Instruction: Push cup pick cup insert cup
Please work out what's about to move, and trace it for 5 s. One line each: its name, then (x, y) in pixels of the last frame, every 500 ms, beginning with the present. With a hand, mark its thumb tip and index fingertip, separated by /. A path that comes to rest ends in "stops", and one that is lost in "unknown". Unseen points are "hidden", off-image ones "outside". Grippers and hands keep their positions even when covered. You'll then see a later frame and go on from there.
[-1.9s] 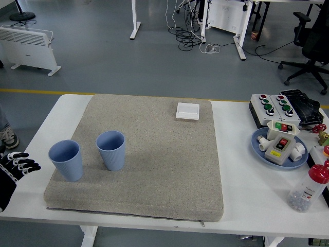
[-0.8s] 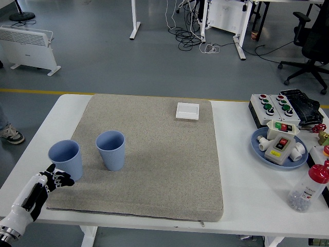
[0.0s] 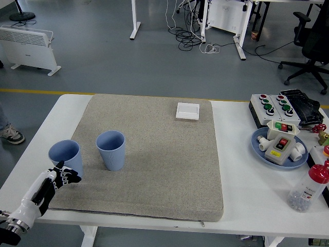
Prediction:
blue plastic cup: (66, 160) (66, 159) (65, 160) (65, 160) (66, 158) (69, 153) (72, 146) (72, 143) (73, 139) (74, 137) (75, 135)
black and white robot hand: (62, 162)/(77, 173) (65, 163)/(78, 175) (61, 165)/(74, 177) (57, 165)/(70, 177) (59, 163)/(72, 175) (63, 158)/(76, 170) (69, 150)/(80, 162) (70, 146)/(81, 158) (72, 141)/(82, 153) (74, 140)/(84, 152) (75, 139)/(84, 151)

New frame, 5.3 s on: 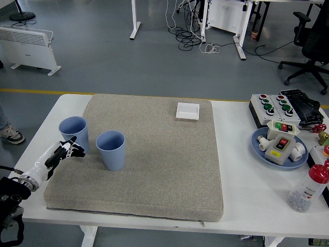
blue ribbed plastic cup: (111, 150) (111, 150) (111, 150) (111, 150) (111, 150) (111, 150) (111, 150) (111, 150) (108, 152) (111, 119) (87, 85)
black and white robot hand: (75, 138)/(84, 150) (76, 133)/(85, 146) (75, 130)/(84, 143) (71, 122)/(82, 135) (76, 102)/(85, 111) (122, 127)/(120, 108) (126, 159)/(126, 127) (119, 163)/(125, 130) (114, 162)/(122, 136) (117, 129)/(122, 101) (94, 95)/(97, 66)

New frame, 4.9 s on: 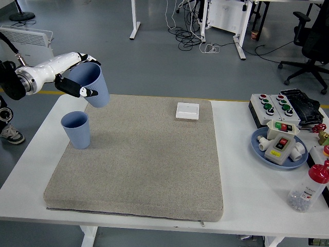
blue ribbed plastic cup: (90, 84) (75, 92) (71, 101) (71, 105) (73, 106) (71, 106) (73, 117) (75, 125) stops
black and white robot hand: (97, 94)/(100, 64) (83, 100)/(85, 73) (79, 109)/(82, 83) (79, 113)/(82, 88) (81, 115)/(84, 90) (79, 115)/(82, 90) (80, 113)/(80, 82) (78, 92)/(78, 72) (70, 60)/(75, 64) (13, 102)/(7, 95) outside

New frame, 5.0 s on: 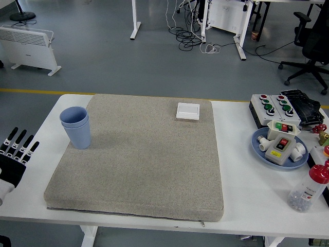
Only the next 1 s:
black and white robot hand: outside (11, 137)/(35, 135) (8, 132)/(33, 128)

